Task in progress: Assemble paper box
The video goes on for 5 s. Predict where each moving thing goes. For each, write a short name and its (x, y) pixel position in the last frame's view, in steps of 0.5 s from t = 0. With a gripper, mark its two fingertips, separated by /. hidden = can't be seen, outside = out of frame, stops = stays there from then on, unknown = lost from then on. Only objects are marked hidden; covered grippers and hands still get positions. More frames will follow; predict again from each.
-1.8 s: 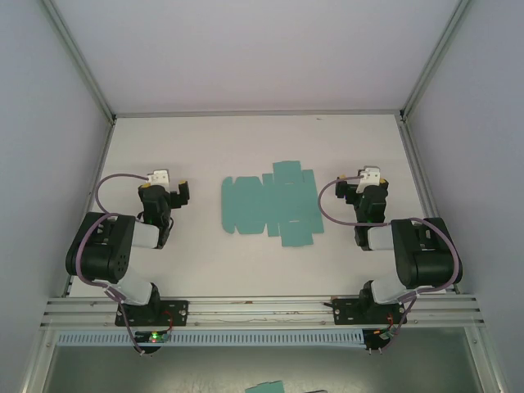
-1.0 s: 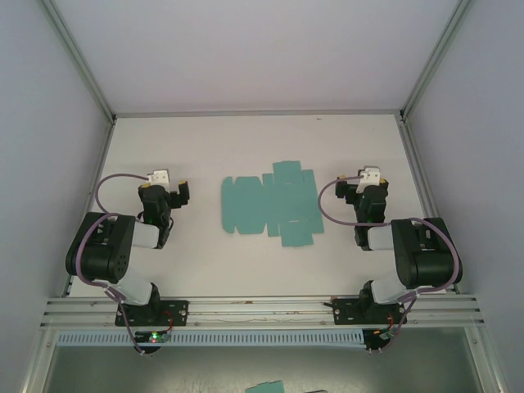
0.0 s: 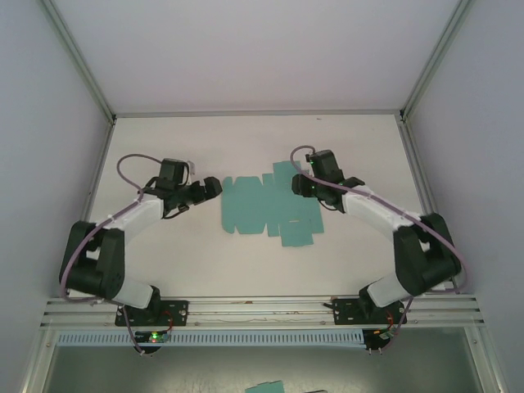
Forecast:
teal paper box: (274, 203) (275, 201) (274, 183) (274, 160) (271, 147) (270, 172) (268, 197) (263, 214) (262, 213) (261, 211) (255, 214)
robot's left gripper: (198, 197)/(220, 188) (217, 202)/(235, 193) (240, 188)/(244, 187) (236, 160)/(236, 160) (223, 158)/(223, 158) (221, 161)/(221, 161) (171, 194)/(197, 182) (205, 183)/(228, 173) (236, 161)/(256, 153) (246, 178)/(262, 174) (257, 178)/(260, 177)
robot's right gripper: (296, 181)/(308, 181) (300, 196)/(309, 198) (298, 191)/(306, 193) (323, 163)/(340, 166) (325, 157)/(331, 157) (322, 158)/(322, 158) (304, 190)/(305, 190) (282, 184)/(282, 183) (275, 181)/(276, 180) (275, 178)/(275, 177) (276, 183)/(276, 182)

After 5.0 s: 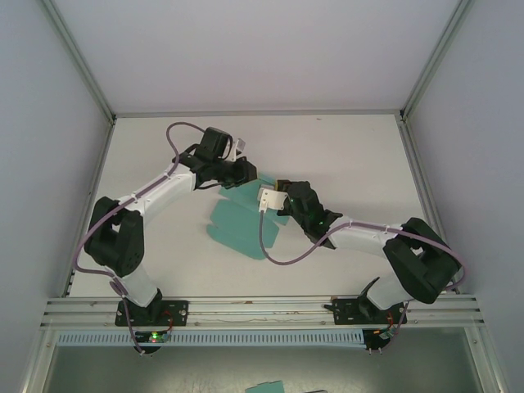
teal paper box: (255, 214) (257, 212) (257, 204) (256, 203) (256, 203) (258, 205) (261, 209) (263, 215) (266, 214) (269, 215) (270, 220)
robot's left gripper: (257, 178)/(260, 178) (188, 193)/(212, 181) (204, 196)/(220, 189) (216, 190)/(227, 185) (233, 191)/(240, 191) (244, 189)/(244, 189) (218, 190)/(239, 189) (177, 178)/(202, 168) (213, 190)/(223, 186) (234, 201)/(242, 200) (228, 212)/(237, 214)
robot's right gripper: (276, 183)/(276, 182) (281, 181)/(281, 181) (287, 181)/(287, 180) (286, 179)/(287, 179) (287, 178)/(287, 177) (285, 178)/(286, 178) (281, 176)/(281, 176) (273, 187)/(273, 186) (271, 185)/(271, 185) (276, 187)/(276, 186) (279, 193)/(279, 193)

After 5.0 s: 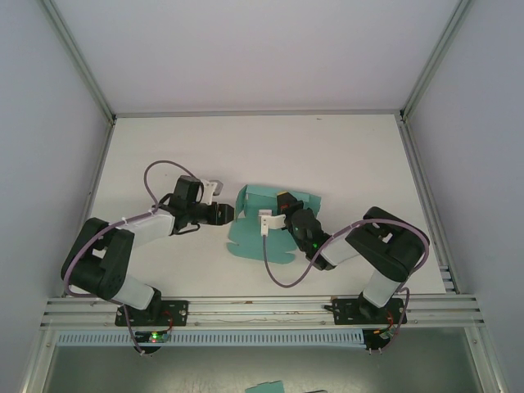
teal paper box: (270, 220) (270, 221) (268, 219) (263, 214) (262, 214) (261, 213) (257, 212) (244, 210) (240, 210) (238, 209) (239, 203)
robot's left gripper: (227, 212)/(237, 214) (243, 200)/(252, 205) (251, 195)/(259, 200) (251, 189)/(253, 190) (250, 188)/(253, 189) (253, 189)/(254, 189) (248, 189)/(249, 189) (226, 183)/(227, 183) (225, 186)/(226, 186) (222, 192)/(223, 192) (220, 185)/(221, 185)
robot's right gripper: (279, 193)/(279, 193) (279, 193)/(279, 193) (279, 192)/(279, 192) (278, 192)/(278, 191) (277, 192)/(277, 191) (277, 194)/(278, 193) (274, 193)/(274, 192) (276, 193)/(298, 168) (283, 168)/(313, 151) (261, 173)/(290, 159) (280, 178)/(312, 169)

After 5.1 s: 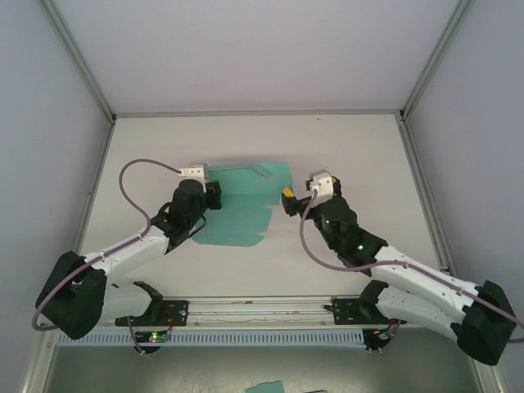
teal paper box: (240, 201) (239, 205) (237, 209) (235, 211) (234, 211) (235, 210) (235, 211) (233, 212) (233, 210) (234, 207) (241, 207)
robot's right gripper: (287, 187)/(318, 177) (276, 196)/(304, 183) (274, 198)/(301, 184) (269, 200)/(294, 185) (254, 191)/(280, 178) (266, 189)/(296, 176) (311, 174)/(337, 171) (258, 202)/(270, 187) (250, 194)/(261, 184) (245, 190)/(258, 183) (257, 189)/(259, 189)

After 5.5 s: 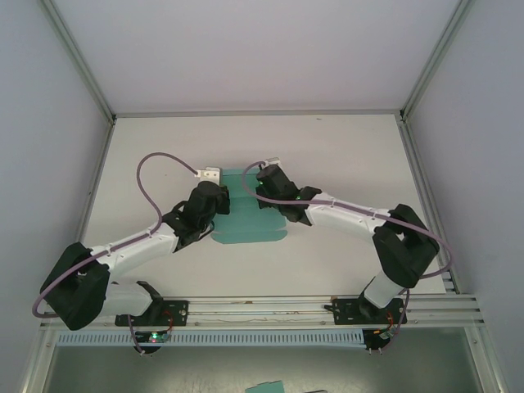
teal paper box: (247, 206) (252, 205) (252, 206) (251, 209) (256, 209) (263, 205) (262, 206) (262, 207) (261, 207) (266, 206) (271, 205)
robot's left gripper: (224, 187)/(225, 187) (229, 188)/(230, 188) (230, 188)/(231, 188) (231, 189)/(232, 189) (233, 192)/(234, 192) (235, 190)/(236, 190) (239, 190)/(240, 190) (237, 187)/(238, 188) (234, 189)/(235, 190) (238, 186)/(239, 186) (243, 188)/(244, 188)
robot's right gripper: (265, 186)/(267, 185) (270, 188)/(277, 186) (268, 188)/(278, 186) (266, 185)/(274, 182) (277, 187)/(278, 186) (282, 180)/(284, 179) (284, 182)/(293, 180) (283, 180)/(290, 178) (279, 182)/(280, 182) (285, 175)/(287, 174) (288, 179)/(290, 179)

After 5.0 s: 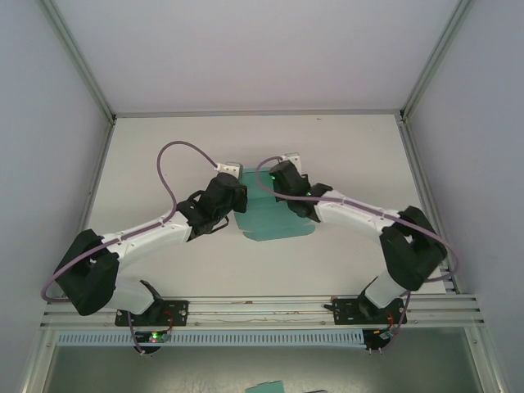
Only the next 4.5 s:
teal paper box: (271, 205) (265, 204) (259, 222) (256, 230) (259, 228) (266, 226) stops
robot's left gripper: (243, 188)/(244, 188) (241, 184)/(242, 184) (244, 194)/(245, 194) (268, 202)/(269, 203) (257, 212)/(258, 213) (252, 195)/(258, 208) (263, 187)/(278, 213) (185, 162)/(218, 168) (159, 204)/(191, 200) (155, 203)/(187, 198)
robot's right gripper: (288, 179)/(290, 179) (276, 181)/(289, 176) (299, 184)/(326, 175) (303, 193)/(331, 186) (317, 200)/(346, 196) (322, 200)/(351, 197) (316, 204)/(344, 200) (270, 193)/(273, 165) (254, 205)/(243, 186) (260, 205)/(258, 199)

